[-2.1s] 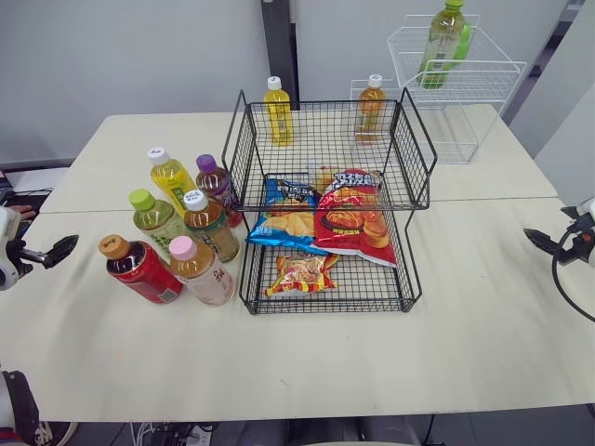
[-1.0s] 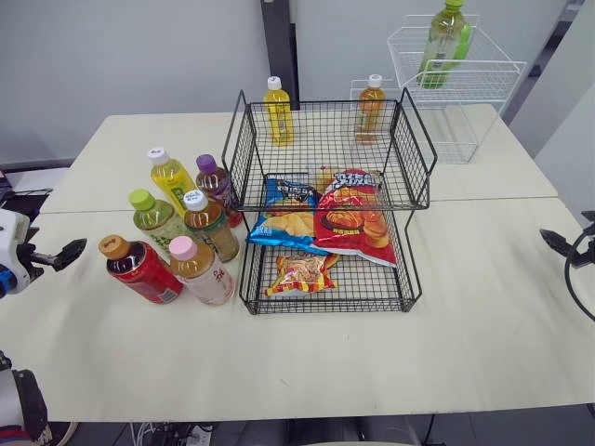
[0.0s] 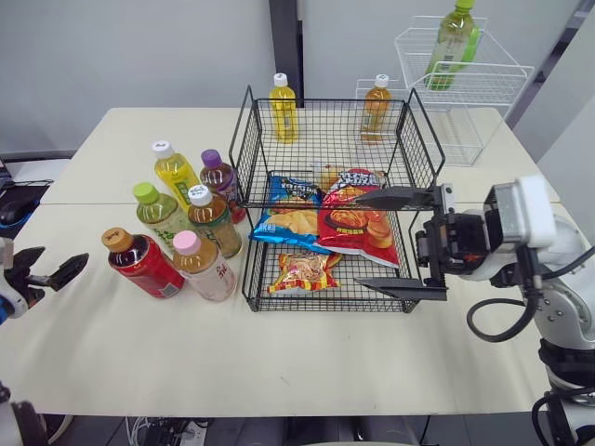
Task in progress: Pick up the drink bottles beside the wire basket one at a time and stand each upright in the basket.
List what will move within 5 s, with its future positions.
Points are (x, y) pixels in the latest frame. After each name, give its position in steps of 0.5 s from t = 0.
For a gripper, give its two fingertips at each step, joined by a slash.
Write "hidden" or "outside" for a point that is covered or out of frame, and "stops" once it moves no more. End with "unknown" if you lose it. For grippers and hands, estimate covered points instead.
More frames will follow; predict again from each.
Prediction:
red-label bottle with orange cap: (143, 264) (154, 256) (149, 260) (148, 261) (140, 247) (104, 179) (128, 127) (243, 102) (358, 77) (384, 93) (385, 98)
left gripper: (46, 247)/(89, 254) (53, 242)/(102, 258) (108, 222)/(153, 238) (126, 219)/(158, 229) (121, 202)/(140, 208) (76, 107)/(93, 117) (103, 43)/(118, 55) (240, 25)/(254, 35) (376, 7)/(389, 15) (402, 27)/(420, 41) (400, 22)/(429, 41)
right gripper: (353, 200)/(353, 280) (344, 182)/(347, 260) (341, 184)/(342, 255) (341, 187)/(341, 256) (342, 188)/(341, 256) (343, 180)/(338, 247) (358, 169)/(344, 230) (395, 153)/(363, 204) (431, 138)/(382, 177) (444, 135)/(390, 172) (444, 135)/(390, 172)

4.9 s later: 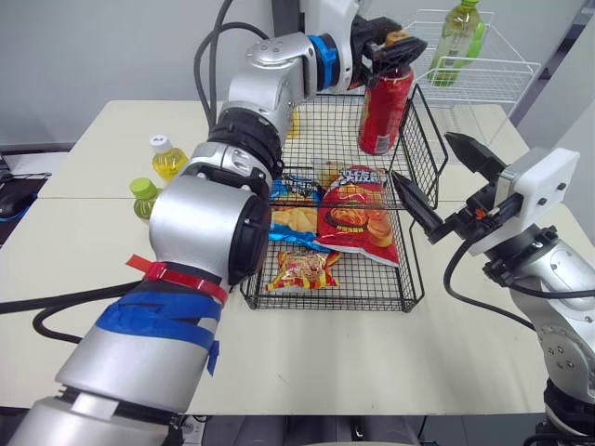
pale green bottle with green cap: (163, 218) (164, 217) (159, 218) (158, 218) (161, 218) (168, 216) (165, 216) (160, 217) (159, 217) (159, 217) (117, 171)
left gripper: (403, 26)/(428, 44) (391, 7)/(432, 33) (307, 1)/(340, 5) (132, 33)/(180, 48) (0, 197)/(66, 207) (28, 269)/(83, 272) (88, 190)/(140, 200) (125, 174)/(172, 181) (139, 170)/(173, 175) (144, 172)/(166, 174) (103, 112)/(124, 120)
right gripper: (444, 135)/(390, 172) (442, 134)/(387, 172) (416, 125)/(368, 170) (361, 135)/(334, 190) (324, 153)/(312, 215) (314, 159)/(306, 222) (317, 151)/(305, 214) (319, 148)/(305, 211) (324, 148)/(307, 211) stops

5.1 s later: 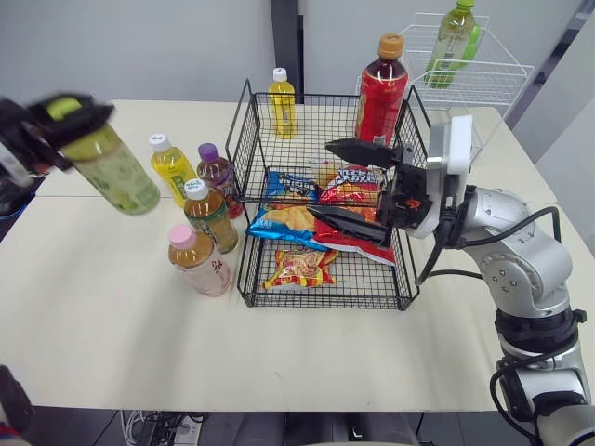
red-label bottle with orange cap: (381, 96) (379, 93) (371, 90) (369, 89) (368, 89) (361, 90) (354, 90) (360, 93) (370, 98) (368, 97) (365, 95)
pale green bottle with green cap: (107, 160) (149, 39) (262, 59) (301, 75) (317, 87) (312, 88) (308, 88) (315, 91) (327, 96) (324, 94) (321, 92)
yellow bottle with white cap: (176, 172) (172, 170) (164, 172) hidden hidden hidden (151, 177) (159, 175) (175, 172) (171, 172) (168, 173)
pink-label bottle with pink cap: (199, 261) (196, 261) (189, 265) (188, 265) (187, 265) (183, 267) (179, 269) (186, 265) (198, 257) (195, 258) (192, 259)
dark green-label tea bottle with white cap: (210, 217) (207, 216) (199, 218) (197, 218) (196, 219) (193, 220) (189, 222) (197, 219) (209, 215) (206, 215) (203, 216)
left gripper: (93, 97)/(114, 107) outside (302, 0)/(318, 0) (315, 6)/(334, 14) (312, 11)/(336, 25) (230, 5)/(261, 13) (149, 0)/(186, 0) (35, 130)/(84, 139) (6, 258)/(57, 256) (52, 213)/(100, 213) (99, 167)/(143, 170)
right gripper: (324, 145)/(307, 207) (334, 130)/(309, 188) (372, 106)/(331, 159) (387, 99)/(340, 150) (392, 98)/(343, 147) (378, 103)/(335, 152) (365, 108)/(326, 158) (319, 136)/(296, 192) (299, 147)/(288, 208) (311, 135)/(293, 196) (322, 124)/(297, 183)

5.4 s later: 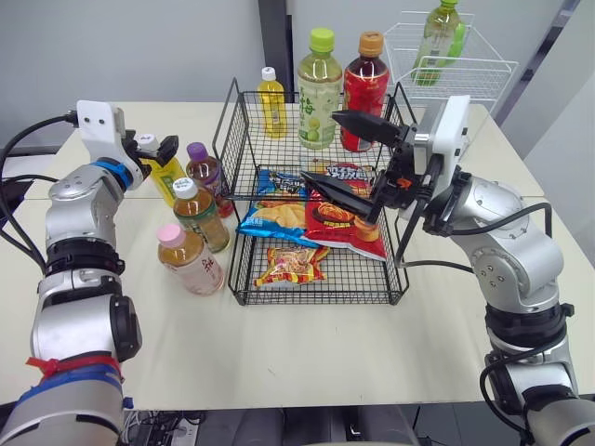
yellow bottle with white cap: (165, 173) (165, 173) (165, 173) (143, 122) (177, 7) (246, 37) (259, 81) (266, 82) (267, 83) stops
left gripper: (136, 131)/(178, 136) (142, 132)/(172, 136) (148, 134)/(167, 137) (122, 73)/(141, 78) outside outside (258, 14)/(277, 29) (259, 14)/(286, 33) (173, 89)/(207, 103) (86, 164)/(128, 174) (0, 240)/(48, 244)
right gripper: (331, 114)/(300, 173) (333, 114)/(302, 172) (335, 114)/(303, 172) (338, 115)/(305, 171) (352, 107)/(314, 157) (368, 98)/(323, 146) (373, 102)/(326, 149) (373, 103)/(326, 151) (348, 125)/(318, 179) (323, 147)/(309, 208) (298, 169)/(300, 237)

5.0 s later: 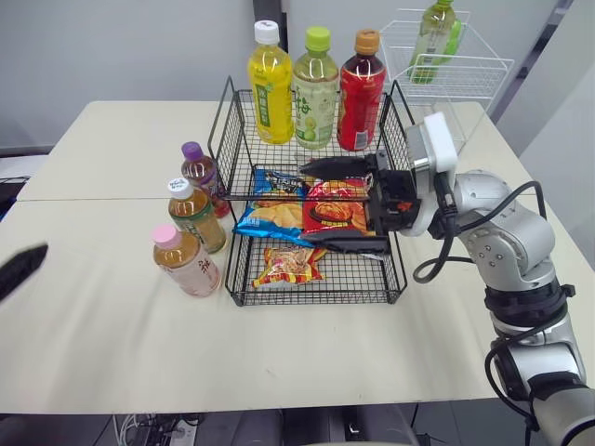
red-label bottle with orange cap: (361, 93) (362, 96) (358, 96) (355, 96) (354, 96) (354, 94) (356, 92) (357, 91) (356, 90) (348, 88) (348, 88)
pale green bottle with green cap: (315, 90) (317, 93) (313, 93) (310, 93) (308, 93) (308, 92) (309, 89) (311, 88) (310, 87) (300, 87) (302, 87)
yellow bottle with white cap: (271, 85) (274, 88) (270, 88) (267, 88) (264, 89) (264, 88) (264, 84) (265, 83) (263, 83) (257, 83) (258, 83)
pink-label bottle with pink cap: (186, 262) (189, 260) (186, 261) (184, 262) (182, 264) (178, 256) (121, 200) (144, 100) (263, 65) (346, 116) (350, 118)
dark green-label tea bottle with white cap: (196, 216) (199, 216) (197, 217) (194, 218) (192, 219) (192, 219) (190, 219) (190, 219) (189, 219) (184, 221) (184, 221)
left gripper: (0, 240)/(48, 244) (52, 255)/(101, 266) (130, 234)/(176, 255) (161, 220)/(204, 242) (173, 220)/(199, 233) (173, 212)/(193, 222) (112, 133)/(128, 144) outside (277, 0)/(292, 0) (379, 54)/(387, 73) (385, 33)/(406, 75)
right gripper: (298, 169)/(300, 237) (292, 176)/(298, 244) (291, 175)/(297, 241) (295, 172)/(296, 238) (297, 171)/(295, 238) (297, 170)/(295, 237) (297, 163)/(293, 229) (317, 138)/(300, 199) (358, 121)/(323, 174) (389, 128)/(343, 174) (391, 128)/(345, 175)

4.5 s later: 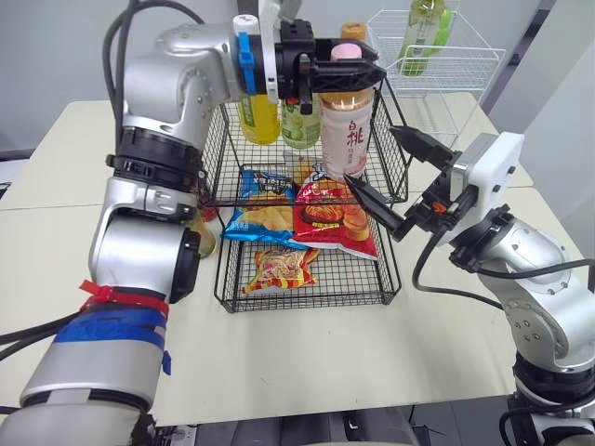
pale green bottle with green cap: (300, 87) (302, 87) (301, 88) (301, 91) (307, 91) (312, 92) (311, 92) (309, 91) (307, 91) (306, 91) (311, 89)
yellow bottle with white cap: (257, 83) (258, 83) (255, 84) (256, 86) (262, 86) (269, 86) stops
dark green-label tea bottle with white cap: (184, 221) (184, 221) (184, 221) (185, 221) (190, 219) (195, 216) (194, 217) (192, 218) (190, 219) (188, 220) (97, 93)
left gripper: (379, 54)/(387, 73) (385, 33)/(406, 75) (302, 0)/(322, 21) (138, 66)/(171, 72) (61, 203)/(112, 218) (83, 234)/(134, 248) (135, 186)/(182, 200) (170, 174)/(209, 187) (174, 176)/(203, 186) (178, 178)/(196, 185) (71, 2)/(90, 13)
right gripper: (389, 128)/(343, 174) (391, 128)/(345, 175) (373, 137)/(334, 188) (334, 150)/(310, 207) (300, 158)/(288, 219) (294, 157)/(283, 220) (299, 152)/(286, 214) (304, 149)/(288, 210) (307, 148)/(290, 208) (311, 148)/(292, 206) (317, 138)/(293, 194)

